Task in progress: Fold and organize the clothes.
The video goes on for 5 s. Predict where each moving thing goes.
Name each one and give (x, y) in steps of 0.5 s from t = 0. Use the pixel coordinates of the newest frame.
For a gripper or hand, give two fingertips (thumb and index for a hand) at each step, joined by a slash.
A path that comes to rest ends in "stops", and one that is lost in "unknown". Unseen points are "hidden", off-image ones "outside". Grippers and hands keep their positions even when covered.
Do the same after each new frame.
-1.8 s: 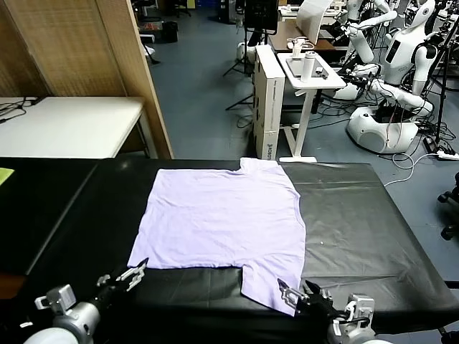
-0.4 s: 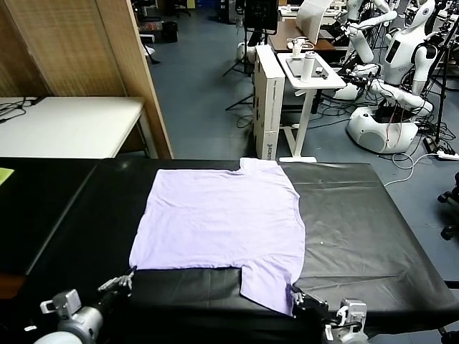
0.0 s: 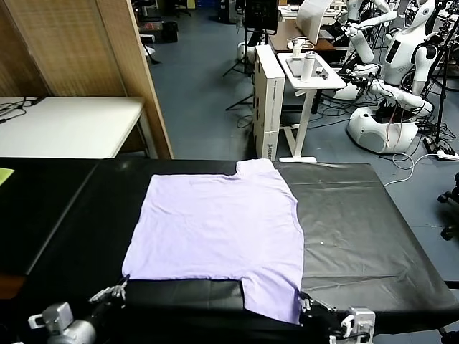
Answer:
lavender T-shirt: (224, 230) (224, 231) (224, 221) (224, 215) (223, 212) (223, 211) (223, 211) (223, 211) (223, 212) (225, 220) (225, 230)
robot's left gripper: (129, 275)/(132, 274) (130, 270)/(133, 269) (134, 243)/(137, 242) (143, 229)/(145, 229) (140, 223)/(142, 222) (136, 225)/(147, 224) (128, 235)/(155, 232) (127, 243)/(154, 239) (139, 244)/(143, 243) (139, 251)/(142, 251) (133, 263)/(136, 263)
robot's right gripper: (297, 290)/(294, 289) (291, 257)/(288, 257) (295, 227)/(293, 227) (293, 216)/(290, 216) (289, 214)/(287, 214) (299, 220)/(281, 219) (308, 234)/(282, 237) (302, 237)/(281, 240) (296, 245)/(294, 246) (303, 264)/(301, 265) (302, 274)/(299, 275)

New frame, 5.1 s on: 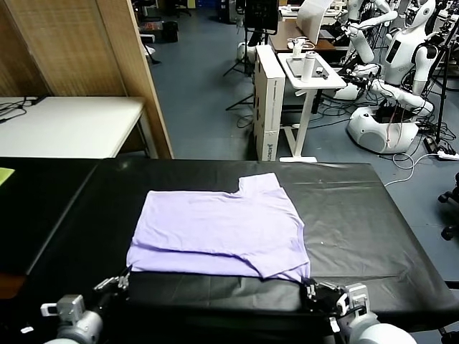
human hand: outside outside outside outside (436, 150)/(445, 157) (433, 155)/(442, 160) (432, 158)/(441, 163) (430, 158)/(439, 163) (431, 158)/(440, 162) (440, 157)/(449, 162) (449, 160)/(456, 165)
robot's left gripper: (133, 265)/(136, 265) (119, 271)/(141, 269) (109, 250)/(138, 247) (122, 208)/(147, 203) (138, 191)/(162, 186) (138, 194)/(161, 190) (141, 198)/(159, 194) (144, 196)/(155, 194) (150, 193)/(152, 193) (147, 192)/(149, 191) (141, 194)/(143, 194)
robot's right gripper: (302, 275)/(299, 276) (318, 267)/(290, 274) (315, 220)/(288, 225) (313, 186)/(289, 189) (302, 178)/(279, 180) (293, 178)/(271, 181) (285, 182)/(269, 184) (279, 184)/(274, 185) (278, 183)/(276, 183) (281, 174)/(279, 174) (287, 181)/(285, 181)

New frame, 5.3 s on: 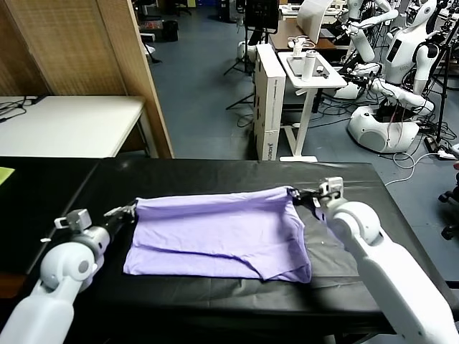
lavender T-shirt: (220, 236) (219, 247) (217, 249) stops
human hand: (454, 166)/(458, 169) outside outside outside outside outside outside (455, 176)/(458, 180) stops
robot's left gripper: (138, 200)/(140, 200) (134, 223)/(137, 222) (133, 234)/(135, 233) (131, 238)/(134, 237) (128, 238)/(131, 238) (129, 242)/(131, 242) (111, 246)/(133, 241) (112, 234)/(139, 228) (121, 231)/(146, 225) (135, 230)/(139, 230) (137, 225)/(140, 224)
robot's right gripper: (291, 194)/(289, 194) (289, 226)/(287, 227) (287, 241)/(285, 241) (285, 243)/(283, 243) (287, 243)/(285, 243) (288, 242)/(286, 243) (302, 234)/(278, 240) (307, 216)/(282, 220) (307, 213)/(282, 214) (295, 215)/(291, 216) (297, 218)/(291, 218)

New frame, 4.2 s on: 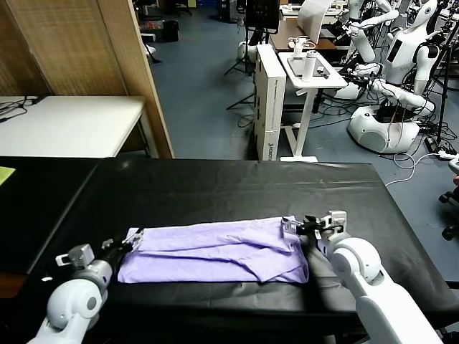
lavender T-shirt: (215, 252) (216, 252) (217, 252) (217, 252) (217, 252) (217, 252) (217, 252) (180, 244) (172, 243) (187, 242) (196, 242)
human hand: (454, 179)/(458, 183) (454, 179)/(458, 183) (454, 179)/(458, 183) (455, 179)/(458, 183) (455, 186)/(458, 189) outside outside (446, 173)/(456, 181) outside outside outside
robot's left gripper: (125, 231)/(146, 226) (136, 229)/(139, 228) (131, 225)/(145, 222) (122, 239)/(145, 232) (125, 247)/(146, 239) (132, 249)/(152, 241) (141, 245)/(143, 244) (101, 225)/(104, 225) (111, 229)/(115, 229) (168, 225)/(171, 224) (204, 227)/(207, 227)
robot's right gripper: (303, 215)/(282, 216) (297, 216)/(295, 216) (305, 217)/(286, 216) (317, 218)/(292, 218) (319, 221)/(293, 221) (318, 222)/(291, 222) (318, 224)/(292, 224) (318, 225)/(292, 224) (320, 227)/(294, 226) (324, 230)/(298, 229) (324, 231)/(298, 229)

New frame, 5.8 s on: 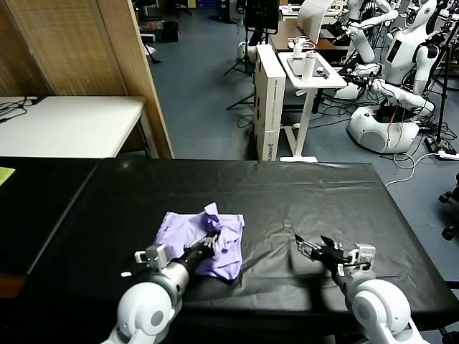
lavender T-shirt: (200, 243) (201, 244) (202, 244) (202, 244) (202, 244) (205, 246) (206, 247) (206, 247) (204, 246) (183, 241) (138, 232)
robot's left gripper: (220, 230)/(223, 229) (223, 233)/(231, 232) (203, 223)/(229, 221) (173, 221)/(199, 217) (173, 224)/(198, 220) (163, 224)/(189, 219) (159, 227)/(183, 221) (162, 231)/(182, 222) (168, 233)/(181, 225) (163, 226)/(165, 225) (111, 215)/(114, 214)
robot's right gripper: (321, 233)/(295, 231) (317, 232)/(291, 231) (293, 223)/(268, 225) (259, 234)/(234, 241) (242, 251)/(220, 260) (238, 259)/(236, 260) (260, 246)/(234, 256) (271, 238)/(244, 246) (276, 236)/(248, 243) (280, 234)/(253, 241) (282, 234)/(255, 239)

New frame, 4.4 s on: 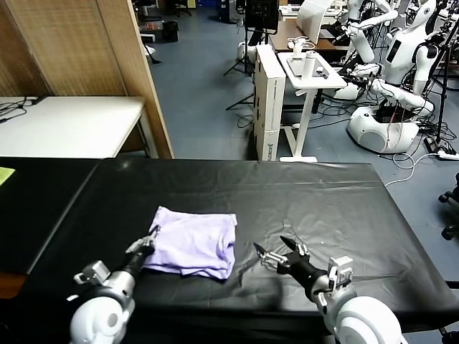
lavender T-shirt: (192, 243) (147, 234) (120, 227) (162, 229) (190, 232) (195, 235) (206, 235) (218, 234) stops
robot's left gripper: (169, 228)/(171, 227) (124, 219)/(127, 218) (81, 198)/(85, 198) (170, 205)/(173, 204) (223, 219)/(232, 218) (196, 210)/(223, 209) (175, 209)/(203, 207) (168, 210)/(196, 208) (159, 212)/(186, 209) (140, 225)/(169, 223) (123, 265)/(155, 262)
robot's right gripper: (279, 235)/(251, 242) (282, 234)/(255, 239) (281, 236)/(254, 241) (284, 240)/(257, 244) (280, 237)/(254, 239) (255, 231)/(231, 230) (243, 234)/(239, 234) (267, 231)/(265, 231) (291, 205)/(264, 213) (323, 214)/(292, 222) (349, 260)/(314, 263)

